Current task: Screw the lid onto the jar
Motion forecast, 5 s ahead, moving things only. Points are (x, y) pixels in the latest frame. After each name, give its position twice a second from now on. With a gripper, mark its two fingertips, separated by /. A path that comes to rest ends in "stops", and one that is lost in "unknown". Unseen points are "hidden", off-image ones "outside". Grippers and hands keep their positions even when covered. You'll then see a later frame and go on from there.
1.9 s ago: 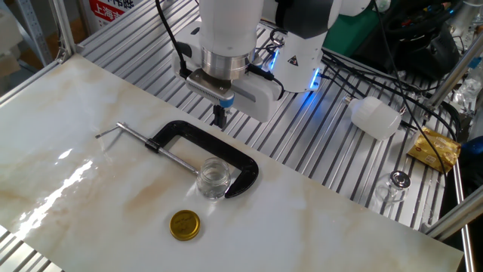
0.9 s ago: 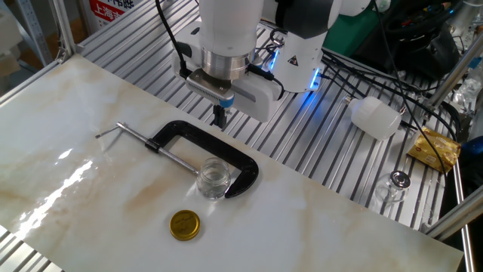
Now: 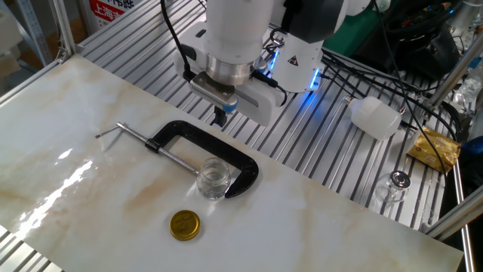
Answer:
gripper: (220, 123)/(220, 123) (220, 126)/(220, 126) (212, 133)/(212, 133) (211, 142)/(211, 142) (219, 144)/(219, 144) (220, 143)/(220, 143) (219, 144)/(219, 144) (218, 146)/(218, 146) (208, 165)/(208, 165) (196, 192)/(196, 192) (185, 202)/(185, 202)

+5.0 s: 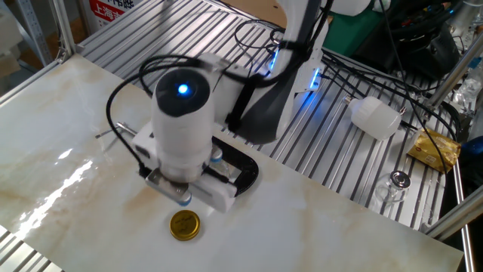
gripper: (185, 201)/(185, 201) (184, 209)/(184, 209) (181, 215)/(181, 215) (182, 218)/(182, 218) (182, 218)/(182, 218) (182, 218)/(182, 218) (167, 209)/(198, 227) stops

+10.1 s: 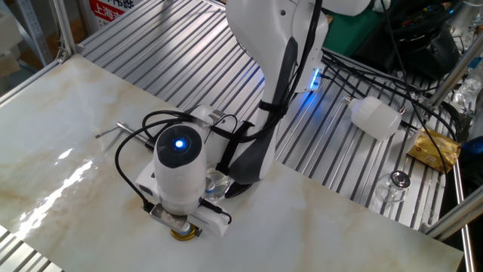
gold jar lid: (184, 225) (184, 225) (186, 224) (189, 215) (195, 197) (206, 186) (210, 175) (214, 168) stops
gripper: (170, 218)/(200, 234) (174, 220)/(196, 232) (176, 217)/(199, 231) (178, 205)/(202, 219) (184, 189)/(208, 203) (195, 178)/(219, 191) (199, 167)/(223, 180) (203, 163)/(226, 176) stops

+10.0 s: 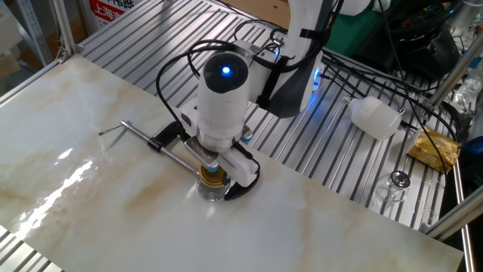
gripper: (206, 164)/(224, 181) (207, 164)/(223, 183) (208, 164)/(222, 184) (207, 164)/(222, 184) (207, 165)/(222, 185) (208, 165)/(223, 185) (213, 165)/(229, 184) (212, 167)/(228, 187) (211, 168)/(227, 188) (211, 168)/(227, 188) (209, 166)/(230, 192)

